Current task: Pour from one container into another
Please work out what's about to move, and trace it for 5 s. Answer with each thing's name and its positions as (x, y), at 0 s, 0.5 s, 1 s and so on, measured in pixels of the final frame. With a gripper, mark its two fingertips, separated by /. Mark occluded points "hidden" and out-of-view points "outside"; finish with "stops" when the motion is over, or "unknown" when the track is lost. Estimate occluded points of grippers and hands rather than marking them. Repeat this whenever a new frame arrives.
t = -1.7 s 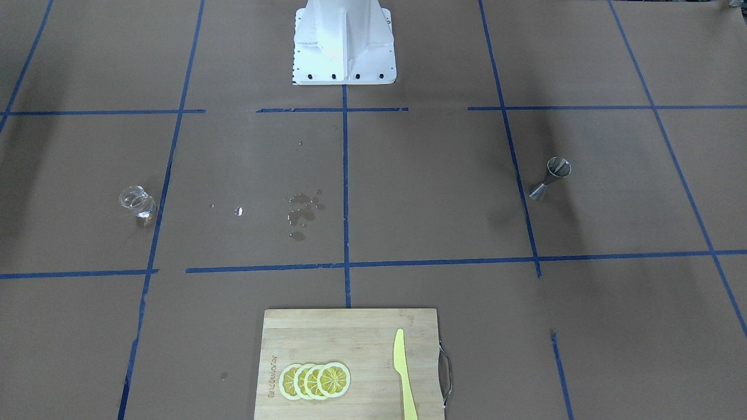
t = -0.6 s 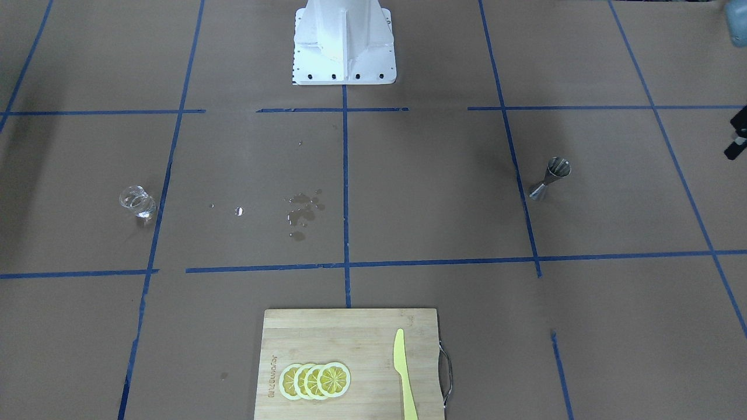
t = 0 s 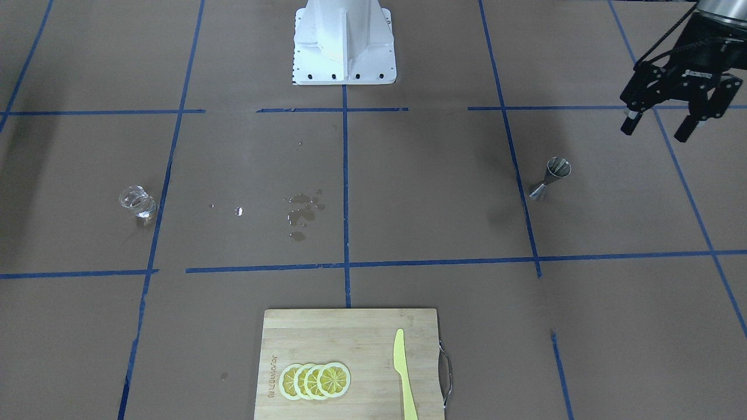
robot's left gripper: (664, 135)/(615, 130) (593, 122)/(552, 123) (565, 126)/(528, 130) (561, 150)/(525, 156) (556, 164)/(521, 171) (559, 170)/(527, 177) (564, 175)/(533, 183) (559, 185)/(531, 193) (562, 188)/(537, 195) (562, 191)/(545, 195) (555, 184)/(547, 186)
robot's right gripper: outside outside outside outside (32, 107)/outside (46, 106)/(2, 101) stops

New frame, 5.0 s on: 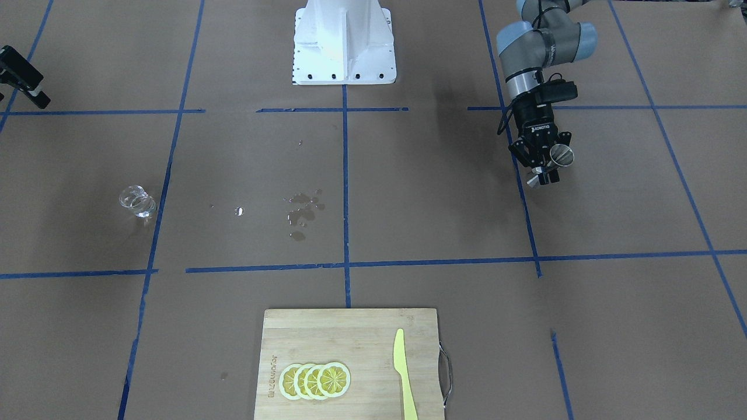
steel jigger: (552, 163) (542, 151) (533, 138) (526, 134) (522, 139) (518, 143) stops
robot's left gripper: (555, 184)/(547, 186) (548, 167)/(538, 168) (533, 157)/(523, 157) (522, 159)/(512, 158) (515, 165)/(505, 164) stops
robot's right gripper: (46, 105)/(3, 102) (70, 111)/(26, 111) (102, 137)/(59, 140) (128, 145)/(84, 147) (156, 158)/(112, 161) (159, 173)/(113, 175) (168, 182)/(123, 186) (159, 189)/(114, 193) (160, 201)/(114, 205) (163, 205)/(117, 209) (165, 208)/(121, 211)

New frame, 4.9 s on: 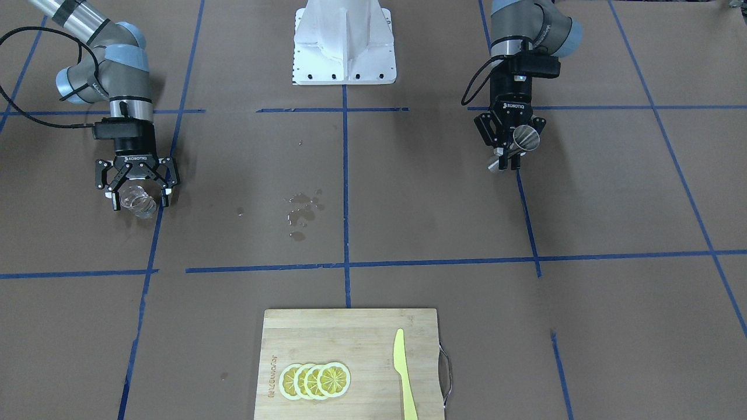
clear glass cup: (138, 202) (138, 202) (138, 202) (138, 201) (140, 200) (137, 199) (133, 199) (128, 198) (147, 188) (173, 175) (199, 162)
steel jigger: (516, 147) (516, 147) (516, 147) (516, 147) (516, 147) (495, 147) (457, 148) (419, 148) (387, 148) (357, 147) (327, 146)
robot's left gripper: (515, 170)/(505, 169) (515, 170)/(505, 169) (515, 170)/(505, 170) (515, 170)/(505, 170) (515, 170)/(505, 170) (514, 170)/(504, 170) (501, 172)/(491, 171) (426, 178)/(416, 176) (370, 164)/(360, 160) (344, 161)/(336, 156) (319, 168)/(311, 162)
robot's right gripper: (165, 208)/(121, 211) (164, 209)/(121, 212) (164, 209)/(121, 212) (162, 210)/(123, 213) (155, 213)/(130, 215) (158, 210)/(134, 213) (153, 213)/(128, 217) (149, 212)/(122, 218) (162, 200)/(133, 209) (199, 180)/(170, 190) (233, 169)/(206, 180)

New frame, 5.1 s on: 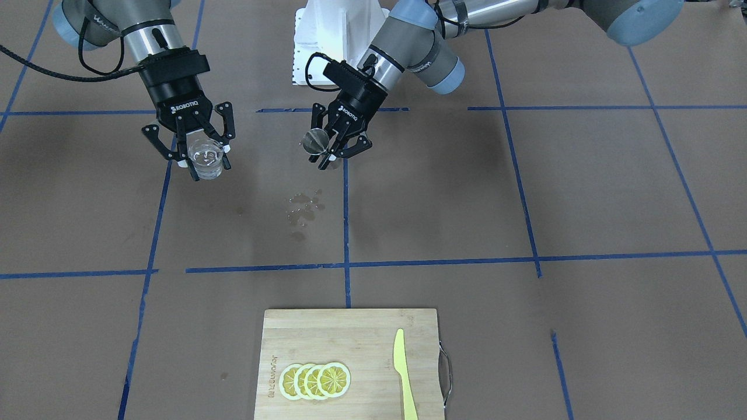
clear glass cup: (207, 159) (240, 150) (264, 144) (267, 142) (272, 138) (276, 135) (280, 133) stops
robot's right gripper: (245, 168)/(219, 178) (279, 157)/(253, 168) (281, 156)/(256, 166) (281, 155)/(257, 165) (288, 149)/(266, 158) (290, 148)/(269, 156) (296, 147)/(276, 153) (297, 147)/(278, 152) (288, 151)/(272, 155) (285, 152)/(270, 154) (289, 148)/(276, 149)

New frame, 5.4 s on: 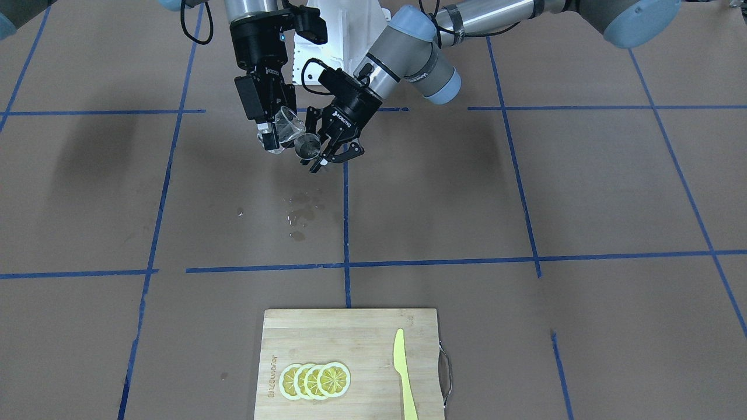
clear glass cup: (284, 129) (285, 127) (275, 125) (253, 127) (189, 142) (126, 157) (67, 170) (38, 176) (32, 176) (26, 176) (40, 174)
steel jigger: (312, 149) (313, 149) (315, 149) (328, 150) (376, 160) (424, 170) (478, 178) (554, 177) (571, 174) (589, 172) (582, 172)
robot's left gripper: (311, 171)/(303, 165) (310, 171)/(303, 165) (310, 171)/(303, 164) (318, 176)/(310, 169) (350, 193)/(341, 186) (404, 198)/(394, 192) (478, 204)/(467, 200) (546, 200)/(535, 197) (606, 201)/(596, 200) (605, 196)/(595, 196) (566, 190)/(557, 190)
robot's right gripper: (289, 148)/(276, 150) (293, 146)/(275, 149) (293, 146)/(270, 149) (274, 142)/(244, 147) (208, 159)/(173, 163) (124, 181)/(89, 186) (92, 187)/(59, 191) (65, 195)/(34, 195) (52, 199)/(25, 196) (53, 197)/(28, 194) (70, 193)/(45, 191)

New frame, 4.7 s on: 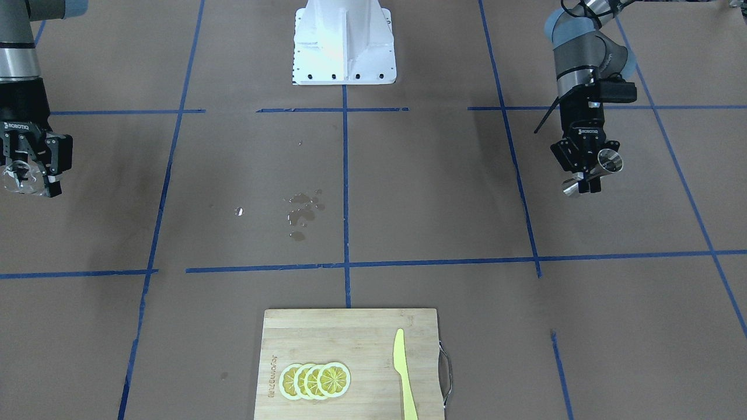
clear glass cup: (23, 176) (53, 172) (75, 169) (80, 167) (85, 166) (89, 165) (96, 164) (104, 163) (112, 162) (123, 163) (137, 165)
steel jigger: (596, 170) (571, 173) (553, 176) (549, 177) stops
robot's left gripper: (586, 190)/(577, 190) (558, 192)/(549, 193) (555, 195)/(546, 195) (551, 195)/(542, 196) (551, 195)/(538, 195) (558, 191)/(530, 192) (558, 182)/(520, 181) (562, 174)/(525, 172) (558, 155)/(521, 148) (556, 130)/(518, 122) (546, 101)/(505, 91)
robot's right gripper: (57, 196)/(32, 193) (85, 190)/(61, 188) (100, 187)/(76, 185) (106, 185)/(82, 184) (108, 185)/(84, 183) (110, 184)/(86, 183) (119, 182)/(95, 181) (129, 181)/(106, 180) (134, 181)/(111, 180) (146, 180)/(124, 179) (152, 181)/(130, 180)

